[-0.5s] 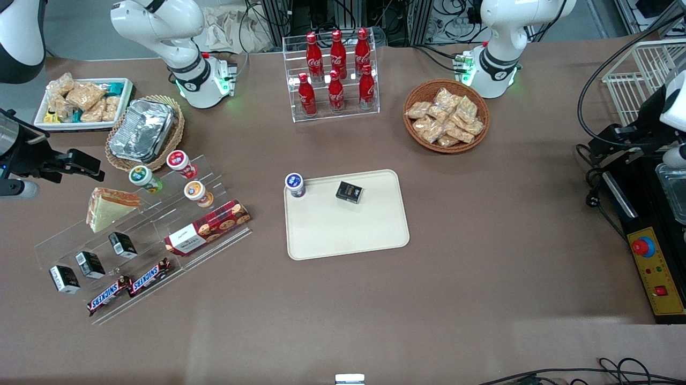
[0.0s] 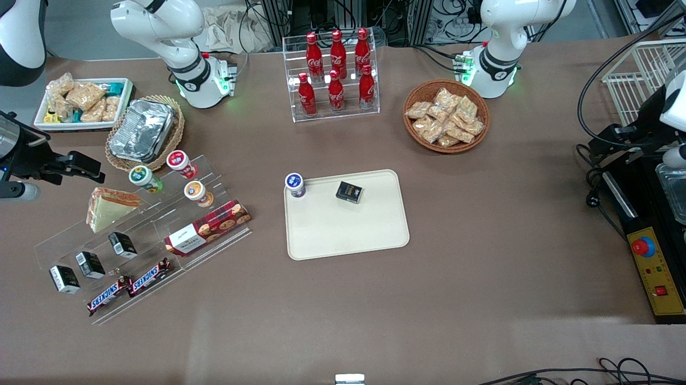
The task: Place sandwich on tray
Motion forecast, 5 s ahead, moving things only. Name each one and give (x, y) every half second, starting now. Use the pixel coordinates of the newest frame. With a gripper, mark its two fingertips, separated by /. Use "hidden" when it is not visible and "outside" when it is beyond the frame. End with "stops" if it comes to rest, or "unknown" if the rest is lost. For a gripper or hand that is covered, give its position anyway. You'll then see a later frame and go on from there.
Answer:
wrapped triangular sandwich: (110, 207) (110, 207) (110, 207) (110, 207) (110, 207) (110, 207) (110, 207) (110, 207) (110, 207) (110, 206) (83, 211)
gripper: (64, 180)/(103, 179) (63, 180)/(101, 181) (56, 181)/(88, 194) (45, 189)/(68, 211) (46, 197)/(59, 225) (68, 201)/(77, 229) (84, 194)/(90, 222) (92, 194)/(97, 221) (101, 195)/(106, 220) (104, 204)/(106, 215) (78, 213)/(80, 219)

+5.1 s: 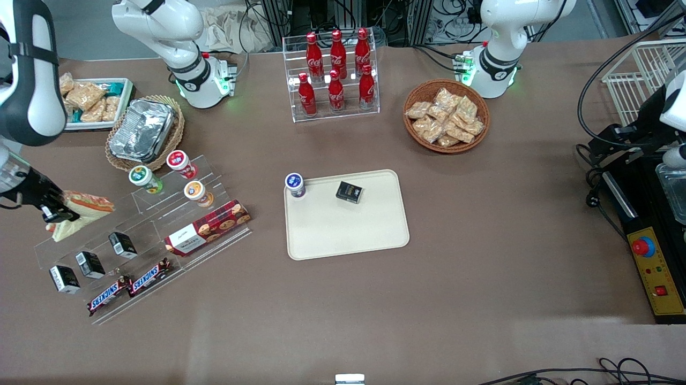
wrapped triangular sandwich: (79, 212) (107, 210) (135, 208) (216, 217) (283, 228) (311, 231) (332, 233) (340, 234) stops
gripper: (75, 213)/(76, 218) (76, 204)/(79, 210) (130, 203)/(135, 206) (209, 207)/(216, 206) (273, 221)/(278, 216) (320, 237)/(322, 232) (336, 232)/(338, 227) (339, 235)/(341, 226) (342, 241)/(347, 216) (303, 247)/(315, 217) (211, 239)/(240, 210)

